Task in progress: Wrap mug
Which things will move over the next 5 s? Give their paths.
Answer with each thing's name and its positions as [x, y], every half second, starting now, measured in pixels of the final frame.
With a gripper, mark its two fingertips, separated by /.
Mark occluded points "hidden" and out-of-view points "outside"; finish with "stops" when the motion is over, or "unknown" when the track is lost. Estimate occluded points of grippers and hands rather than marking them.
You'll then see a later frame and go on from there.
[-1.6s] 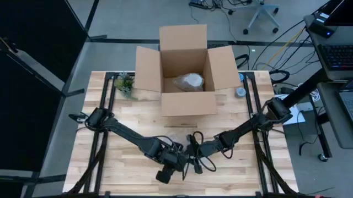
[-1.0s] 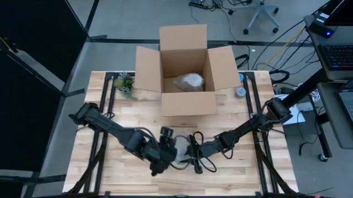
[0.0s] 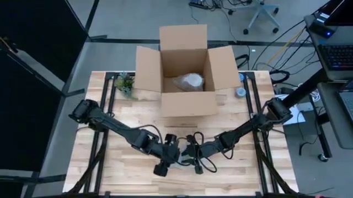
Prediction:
bubble wrap sheet: [180, 154] [185, 154] [189, 154] [191, 152] [191, 152] [188, 155] [185, 156] [183, 157] stops
left gripper: [180, 161]/[183, 148] [182, 159]/[183, 153] [183, 158]/[183, 156] [183, 158]/[183, 156] [183, 158]/[183, 156] [183, 158]/[183, 156] [179, 160]/[181, 154] [175, 163]/[178, 153] [174, 165]/[179, 153] [181, 163]/[186, 151] [184, 161]/[187, 153]
right gripper: [180, 162]/[181, 154] [183, 160]/[182, 153] [191, 155]/[189, 149] [211, 140]/[210, 133] [203, 144]/[202, 137] [189, 164]/[186, 157] [187, 164]/[185, 158] [184, 163]/[183, 159] stops

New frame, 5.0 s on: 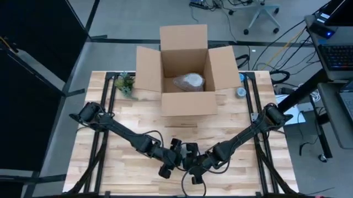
left gripper: [184, 161]/[187, 153] [185, 161]/[187, 154] [186, 160]/[188, 156] [187, 160]/[188, 157] [186, 160]/[187, 157] [185, 160]/[186, 157] [178, 161]/[183, 150] [178, 169]/[183, 160] [181, 160]/[183, 156] [183, 156]/[184, 154] [184, 156]/[185, 154]

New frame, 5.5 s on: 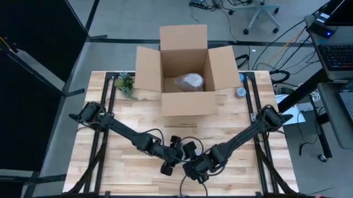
left gripper: [185, 155]/[186, 153] [184, 156]/[186, 153] [182, 157]/[184, 152] [179, 157]/[183, 149] [178, 158]/[183, 147] [179, 158]/[184, 148] [183, 156]/[184, 152] stops

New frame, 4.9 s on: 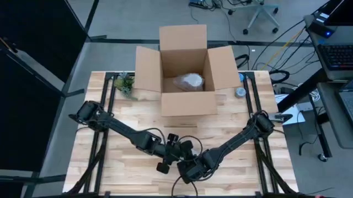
bubble wrap sheet: [183, 152] [183, 152] [183, 152] [183, 152] [182, 152] [182, 152] [181, 151] [180, 150] [178, 148] [175, 146] [174, 147]
left gripper: [182, 154]/[183, 151] [185, 155]/[186, 152] [185, 155]/[186, 152] [185, 155]/[186, 152] [184, 155]/[185, 153] [182, 154]/[183, 152] [181, 152]/[182, 149] [179, 150]/[180, 148] [174, 149]/[175, 146] [167, 147]/[168, 143] [163, 150]/[165, 142]

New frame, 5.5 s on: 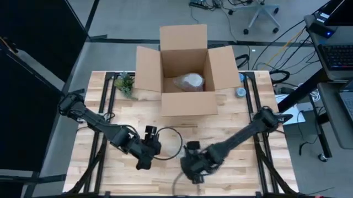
bubble wrap sheet: [173, 147] [195, 141] [198, 71] [193, 71] [189, 70] [185, 72] [186, 72] [193, 73] stops
white mug: [173, 146] [195, 138] [199, 71] [194, 71] [190, 71] [187, 72] [188, 73] [195, 74] stops
left gripper: [159, 152]/[162, 140] [151, 153]/[153, 142] [148, 131]/[148, 122] [149, 127]/[149, 118] [150, 125]/[150, 115] [151, 126]/[150, 116] [153, 130]/[152, 121] [153, 130]/[152, 121] [152, 130]/[152, 121] [150, 128]/[149, 122] [149, 128]/[149, 123]
right gripper: [182, 157]/[181, 155] [201, 151]/[200, 148] [195, 89]/[195, 86] [190, 81]/[189, 78] [185, 74]/[184, 71] [181, 76]/[180, 72] [183, 77]/[183, 68] [193, 79]/[194, 69] [202, 101]/[203, 90] [208, 111]/[209, 105] [212, 118]/[212, 116]

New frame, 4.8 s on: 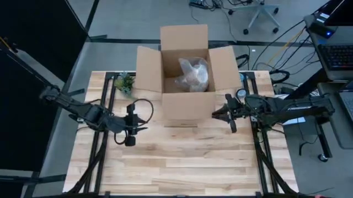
left gripper: [148, 128]/[148, 122] [150, 128]/[150, 125] [150, 124]/[150, 123] [147, 121]/[147, 120] [143, 119]/[143, 118] [139, 119]/[139, 118] stops
right gripper: [212, 117]/[212, 114] [213, 121]/[213, 119] [212, 122]/[212, 121] [213, 121]/[213, 120] [215, 120]/[215, 119] [216, 119]/[216, 118] [219, 117]/[219, 116] stops

